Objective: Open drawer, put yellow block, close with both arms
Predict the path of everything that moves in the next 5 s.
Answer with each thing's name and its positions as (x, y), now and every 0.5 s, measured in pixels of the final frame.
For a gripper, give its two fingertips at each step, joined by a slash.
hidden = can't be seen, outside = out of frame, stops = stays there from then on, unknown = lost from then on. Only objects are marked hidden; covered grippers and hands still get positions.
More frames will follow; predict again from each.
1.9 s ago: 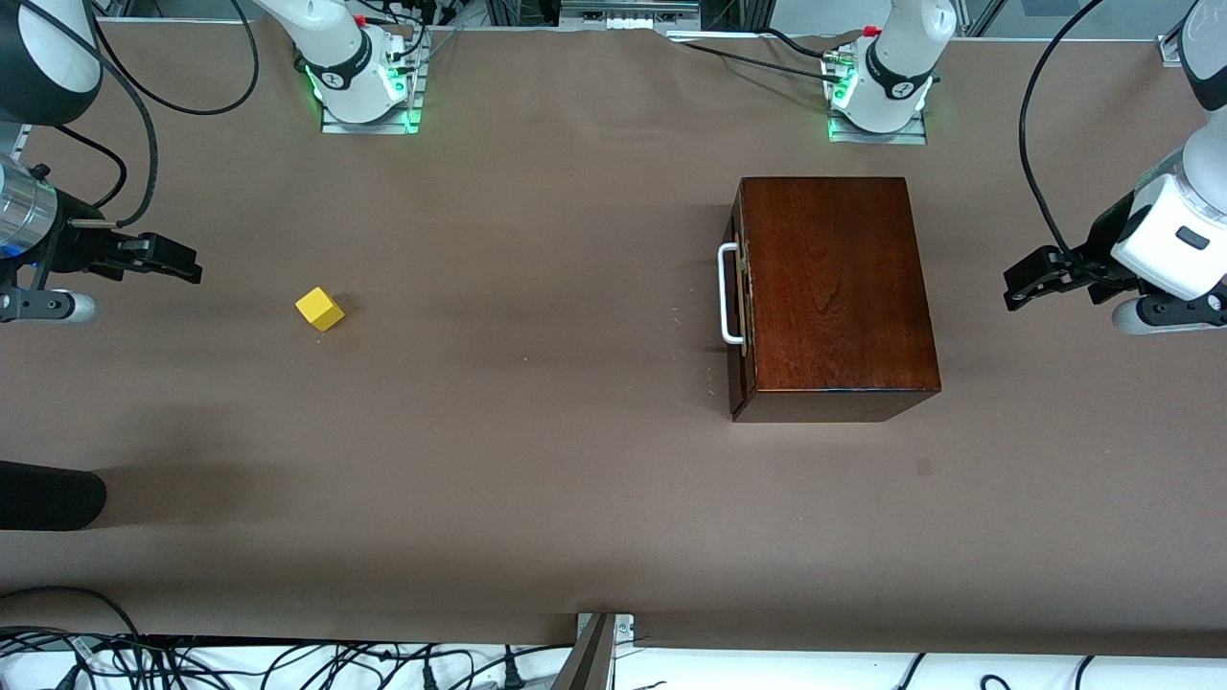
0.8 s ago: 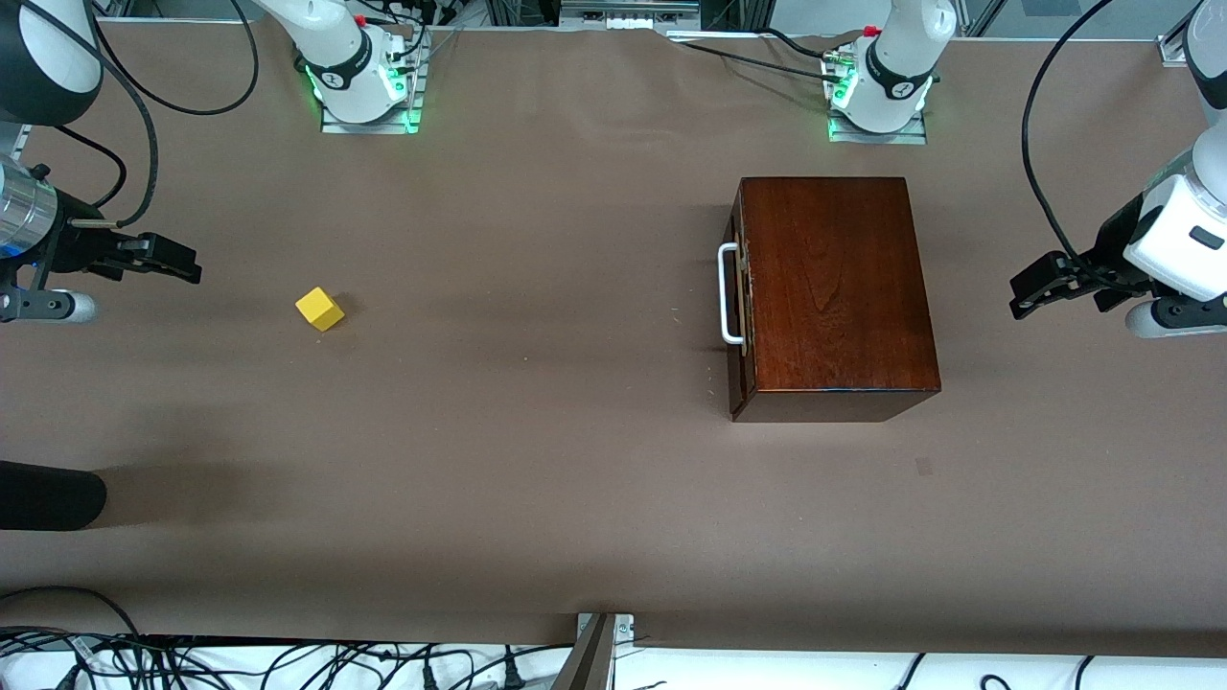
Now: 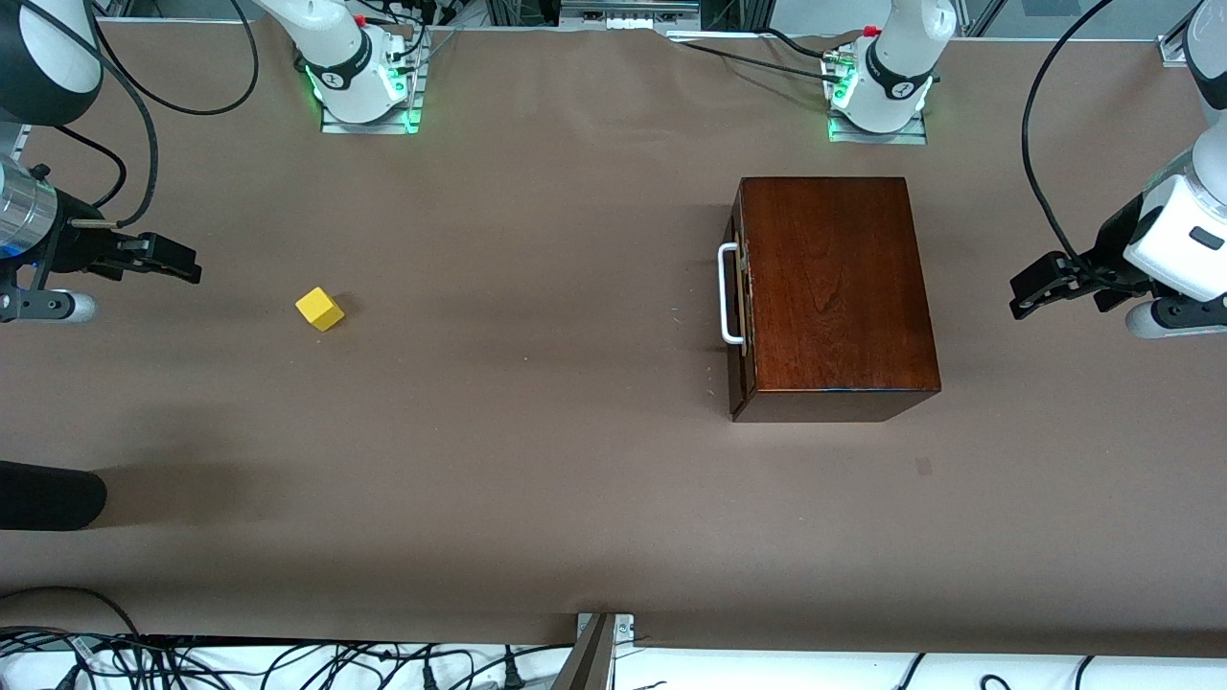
wooden drawer with white handle: (819, 295) (819, 295) (819, 295) (819, 295) (819, 295) (819, 295) (819, 295) (819, 295) (819, 295) (806, 295) (788, 295)
robot's left gripper: (1016, 309)/(1094, 302) (1007, 313)/(1084, 306) (990, 314)/(1066, 309) (883, 288)/(958, 285) (729, 274)/(795, 268) (660, 268)/(717, 260) (669, 301)/(720, 293) (676, 309)/(728, 302) (676, 314)/(727, 307) (671, 317)/(722, 310) (647, 322)/(699, 314)
robot's right gripper: (124, 273)/(195, 276) (124, 273)/(195, 276) (104, 273)/(179, 275) (106, 273)/(180, 275) (106, 273)/(181, 275) (117, 274)/(192, 274) (118, 274)/(193, 274) (120, 273)/(194, 273) (112, 266)/(185, 268) (113, 261)/(185, 264) (162, 274)/(229, 275)

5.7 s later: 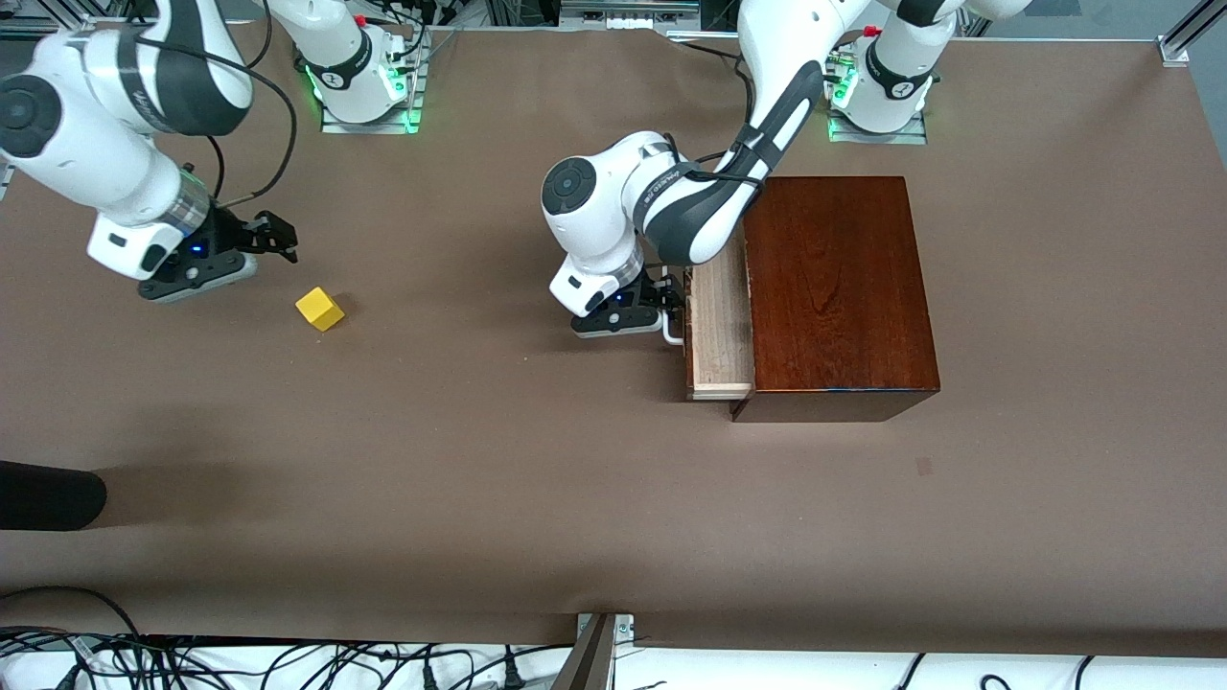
yellow block: (320, 309) (320, 309) (320, 309) (320, 309) (320, 309) (320, 309) (318, 313) (304, 312) (347, 293) (425, 272) (536, 245)
wooden drawer with white handle: (765, 295) (756, 295) (725, 295) stops
robot's left gripper: (615, 320)/(667, 314) (609, 322)/(660, 314) (575, 318)/(628, 312) (570, 315)/(623, 310) (577, 289)/(630, 281) (584, 261)/(641, 250) (668, 279)/(735, 265) (833, 277)/(907, 270) (941, 208)/(1019, 202) (990, 242)/(1064, 244) (995, 260)/(1068, 261)
robot's right gripper: (233, 278)/(291, 258) (264, 289)/(311, 257) (280, 301)/(321, 267) (289, 314)/(329, 281) (293, 320)/(332, 288) (302, 323)/(335, 294) (307, 322)/(329, 303) (285, 325)/(306, 300) (313, 310)/(331, 278) (411, 284)/(426, 250) (521, 264)/(531, 230)

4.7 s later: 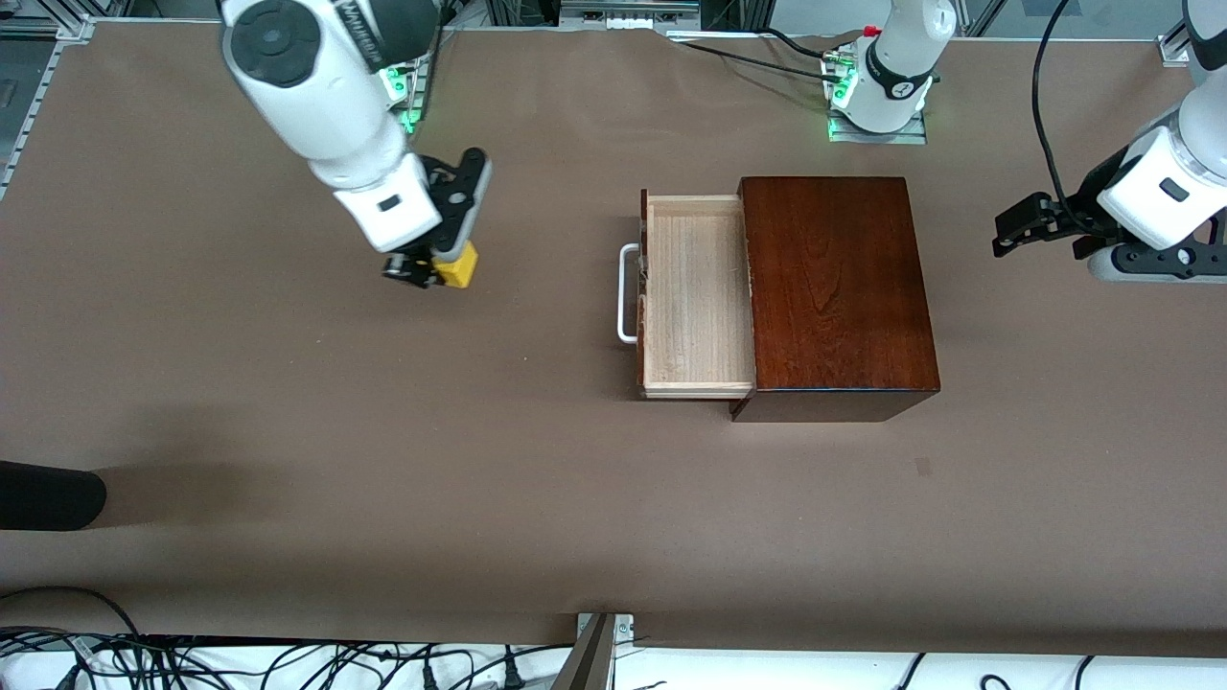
yellow block: (454, 264) (577, 235) (646, 228) (671, 247) (684, 265) (682, 277) (680, 282) stops
robot's left gripper: (998, 248)/(1072, 250) (993, 262)/(1066, 264) (983, 261)/(1056, 265) (983, 268)/(1057, 272) (983, 268)/(1057, 273) (983, 269)/(1057, 273) (983, 269)/(1057, 273) (983, 269)/(1057, 273) (983, 269)/(1057, 273) (963, 276)/(1036, 282) (922, 288)/(993, 298)
robot's right gripper: (442, 280)/(455, 246) (562, 252)/(571, 218) (633, 247)/(638, 215) (669, 262)/(672, 231) (675, 282)/(676, 254) (677, 292)/(678, 264) (673, 300)/(675, 273) (672, 307)/(676, 261) (662, 288)/(668, 238) (592, 303)/(612, 249) (434, 337)/(480, 281)

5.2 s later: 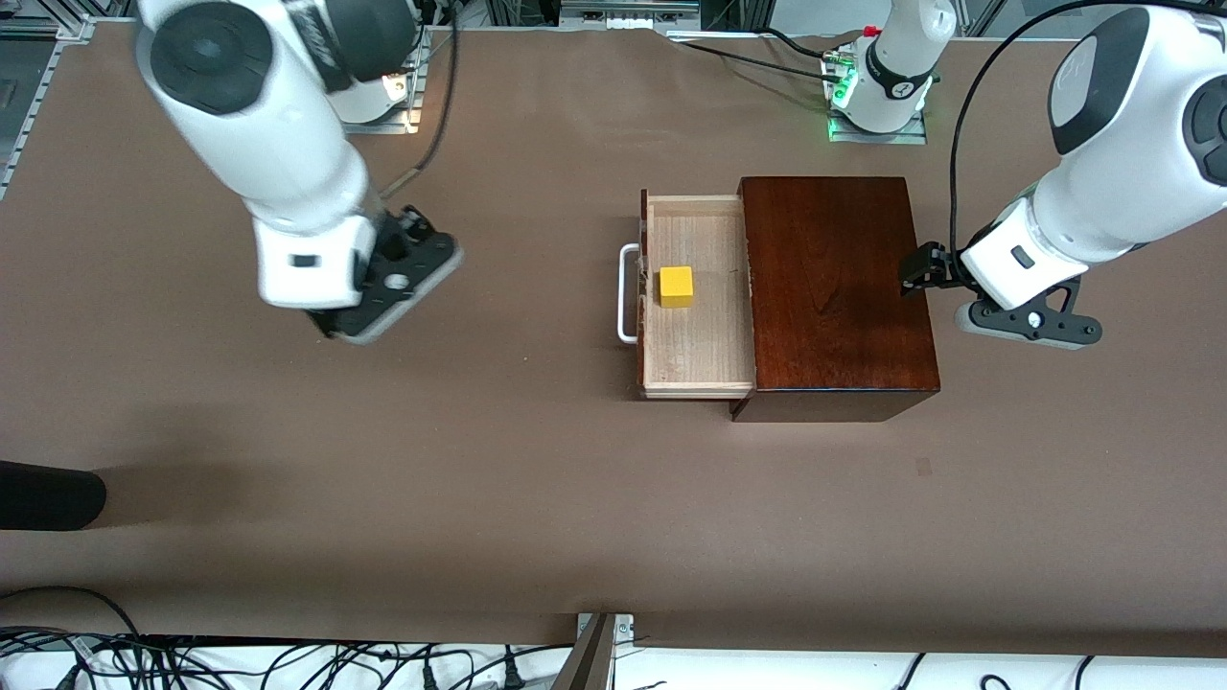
yellow block: (675, 286) (675, 286) (675, 286) (675, 286) (675, 286) (675, 286) (675, 286) (676, 286) (683, 289) (700, 289) (711, 289)
wooden drawer with white handle: (717, 295) (717, 295) (717, 295) (717, 295) (717, 295) (717, 295) (717, 295) (719, 296) (729, 299) (746, 298) (768, 297)
robot's left gripper: (907, 289)/(977, 300) (900, 296)/(969, 307) (775, 277)/(837, 274) (680, 262)/(697, 256) (604, 261)/(605, 261) (585, 285)/(586, 285) (605, 305)/(605, 304) (608, 308)/(609, 307) (616, 313)/(616, 313) (643, 310)/(644, 309) (645, 310)/(646, 309)
robot's right gripper: (362, 327)/(422, 277) (210, 289)/(291, 268) (142, 276)/(218, 277) (136, 271)/(209, 278) (144, 278)/(213, 287) (144, 278)/(213, 288) stops

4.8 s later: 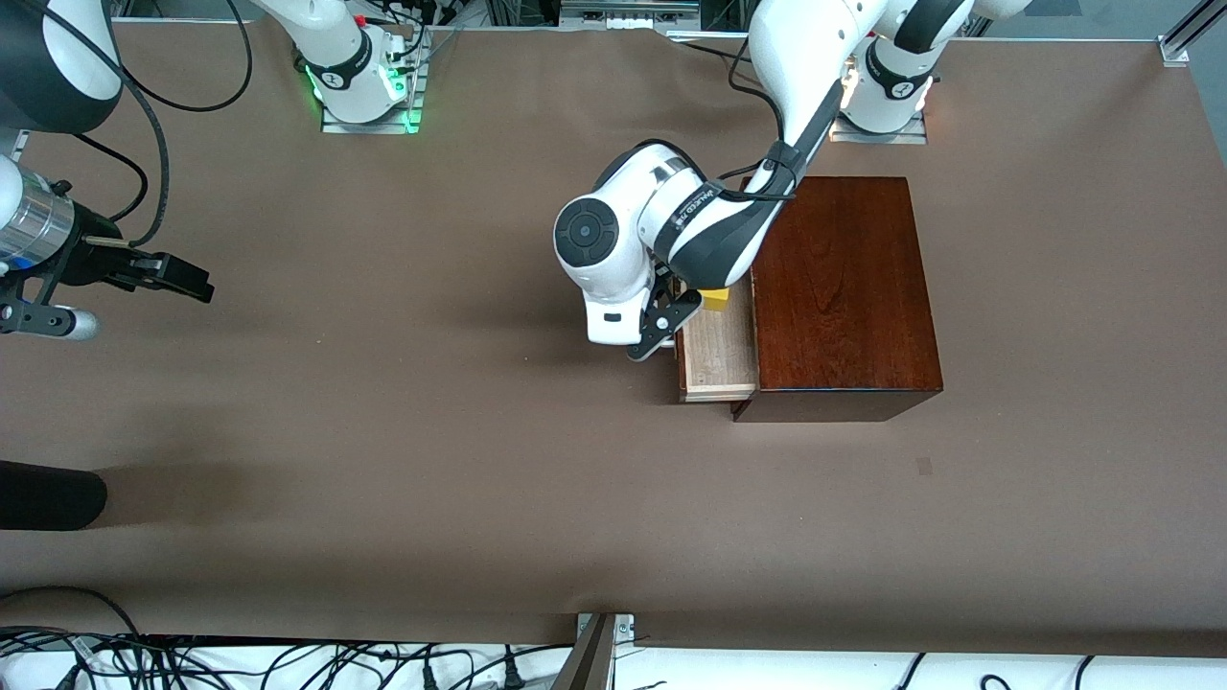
wooden drawer with white handle: (757, 297) (788, 296) (815, 295) stops
robot's left gripper: (644, 310)/(644, 310) (682, 312)/(682, 312) (707, 320)/(708, 320) (713, 323)/(713, 323) (695, 326)/(718, 307) (713, 299)/(771, 264) (871, 271)/(942, 248) (957, 247)/(1028, 238) (1005, 259)/(1078, 262) stops

